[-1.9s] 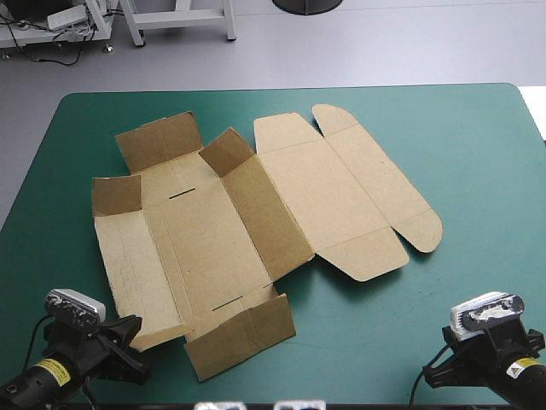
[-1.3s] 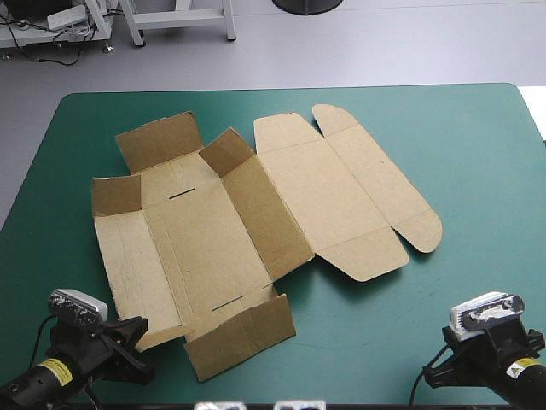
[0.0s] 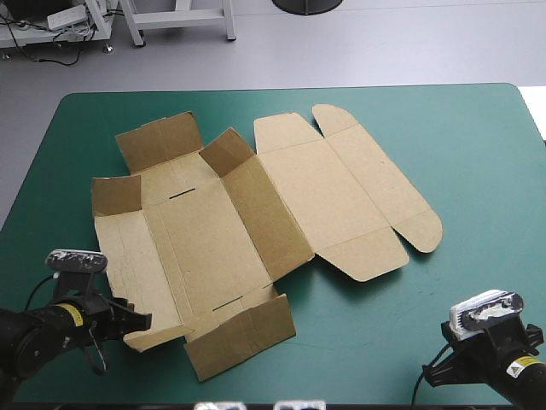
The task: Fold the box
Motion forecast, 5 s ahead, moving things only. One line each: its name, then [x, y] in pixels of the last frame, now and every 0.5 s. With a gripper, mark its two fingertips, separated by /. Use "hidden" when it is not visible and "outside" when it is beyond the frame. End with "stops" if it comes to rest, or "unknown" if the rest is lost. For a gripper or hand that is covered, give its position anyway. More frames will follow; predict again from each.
left gripper: [128, 302]/[134, 308] [97, 301]/[103, 308] [117, 283]/[126, 289] [144, 248]/[154, 263] [116, 257]/[120, 278] [115, 269]/[122, 291] [109, 273]/[117, 293] [123, 287]/[132, 286] [123, 294]/[133, 290] [122, 296]/[131, 293] [134, 287]/[143, 285]

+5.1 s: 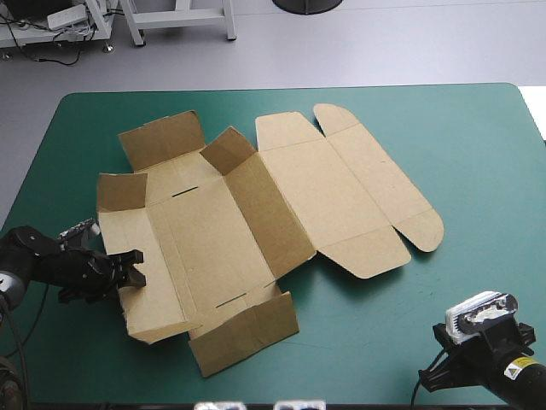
brown cardboard box: [258, 225] [271, 216] [276, 216] [294, 218] [272, 203] [262, 210] [257, 233] [259, 255] [278, 272] [271, 285] [274, 287]
left gripper: [137, 285]/[146, 283] [160, 258]/[166, 256] [168, 254]/[174, 251] [178, 245]/[183, 242] [152, 196]/[156, 194] [147, 159]/[151, 159] [179, 147]/[183, 150] [220, 151]/[223, 156] [254, 166]/[256, 172] [251, 178]/[253, 183] [258, 179]/[260, 185]
right gripper: [434, 326]/[441, 323] [434, 326]/[441, 323] [432, 326]/[439, 323] [430, 326]/[436, 322] [431, 317]/[438, 314] [437, 300]/[443, 296] [440, 275]/[446, 272] [443, 250]/[449, 246] [450, 226]/[456, 223] [449, 226]/[455, 223] [443, 214]/[449, 210]

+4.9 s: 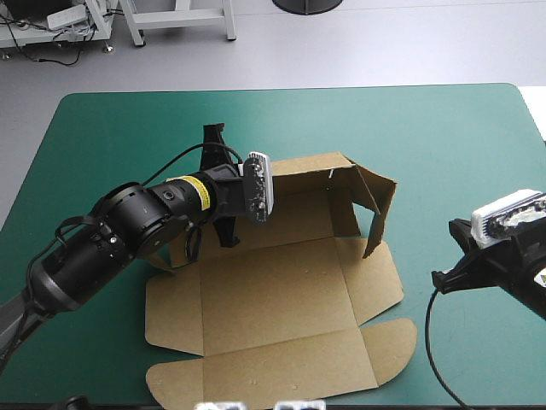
brown cardboard box: [275, 287] [273, 287] [272, 288] [270, 291] [269, 292] [266, 293] stops
left gripper: [258, 179]/[260, 184] [255, 182]/[257, 188] [252, 186]/[254, 191] [249, 189]/[251, 194] [250, 191]/[252, 196] [251, 190]/[253, 195] [251, 190]/[253, 195] [251, 191]/[253, 197] [252, 192]/[254, 197] [256, 196]/[258, 201] [259, 198]/[261, 204]
right gripper: [450, 222]/[456, 219] [422, 185]/[426, 182] [393, 149]/[396, 145] [373, 156]/[374, 152] [362, 167]/[363, 164] [363, 190]/[364, 187] [365, 215]/[367, 211] [363, 221]/[365, 216] [363, 241]/[364, 237] [350, 256]/[351, 252] [339, 259]/[340, 255]

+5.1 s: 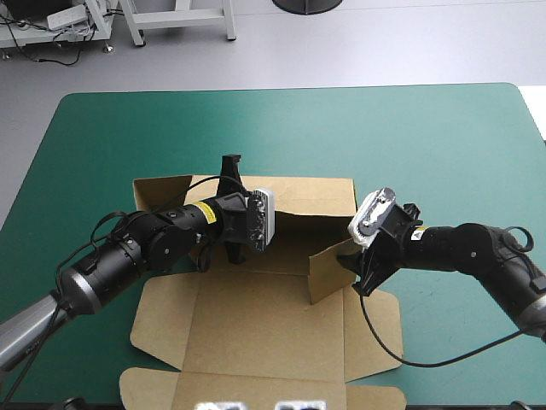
brown cardboard box: [264, 296] [269, 295] [272, 296] [275, 297] [277, 300] [278, 305] [278, 307] [278, 307] [282, 307] [295, 306] [297, 301]
left gripper: [259, 199]/[261, 204] [267, 196]/[269, 201] [269, 195]/[271, 200] [271, 197]/[273, 205] [270, 209]/[275, 228] [267, 229]/[277, 264] [226, 218]/[244, 259] [141, 172]/[168, 202] [86, 157]/[105, 166] [76, 153]/[91, 161] [78, 154]/[93, 162]
right gripper: [337, 260]/[338, 255] [332, 246]/[333, 242] [338, 235]/[341, 230] [343, 226]/[350, 221] [342, 222]/[350, 217] [335, 223]/[342, 218] [332, 224]/[339, 218] [333, 223]/[340, 218] [340, 222]/[347, 217] [357, 223]/[364, 218] [355, 206]/[362, 202]

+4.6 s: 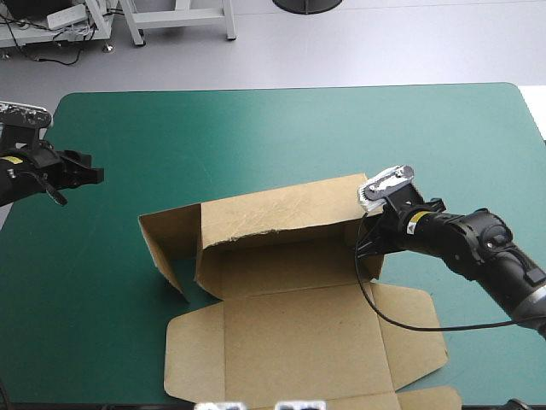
brown cardboard box: [298, 306] [297, 300] [295, 295] [297, 284] [303, 280] [306, 281] [304, 276] [302, 271] [336, 227] [335, 207] [326, 194]
left gripper: [75, 153]/[90, 161] [79, 155]/[94, 163] [83, 157]/[97, 165] [85, 157]/[98, 165] [85, 158]/[98, 166] [87, 157]/[101, 165] [88, 156]/[103, 164] [90, 155]/[105, 163] [88, 155]/[104, 161] [85, 168]/[102, 173] [108, 174]/[129, 180]
right gripper: [361, 223]/[368, 219] [354, 202]/[361, 199] [347, 182]/[354, 179] [336, 168]/[344, 166] [325, 160]/[334, 158] [323, 162]/[333, 159] [325, 172]/[335, 169] [328, 182]/[337, 179] [374, 132]/[381, 128] [387, 113]/[395, 109] [397, 102]/[405, 99]

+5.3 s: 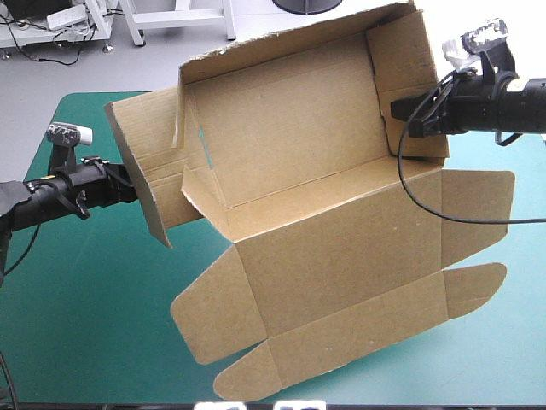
brown cardboard box: [317, 197] [318, 206] [321, 207] [317, 208] [308, 206] [300, 207] [293, 210] [285, 212] [279, 245] [275, 267] [270, 274]
left gripper: [149, 167]/[160, 177] [170, 153]/[173, 160] [181, 154]/[189, 163] [185, 154]/[199, 167] [184, 156]/[201, 170] [183, 154]/[200, 166] [182, 149]/[199, 157] [180, 145]/[197, 148] [187, 162]/[201, 165] [191, 177]/[202, 180] [194, 179]/[204, 182]
right gripper: [391, 108]/[399, 107] [387, 117]/[395, 115] [377, 117]/[386, 115] [366, 117]/[374, 114] [353, 120]/[361, 117] [348, 122]/[356, 120] [347, 124]/[355, 122] [346, 126]/[354, 124] [342, 155]/[350, 153] [336, 179]/[344, 177] [331, 186]/[338, 184]

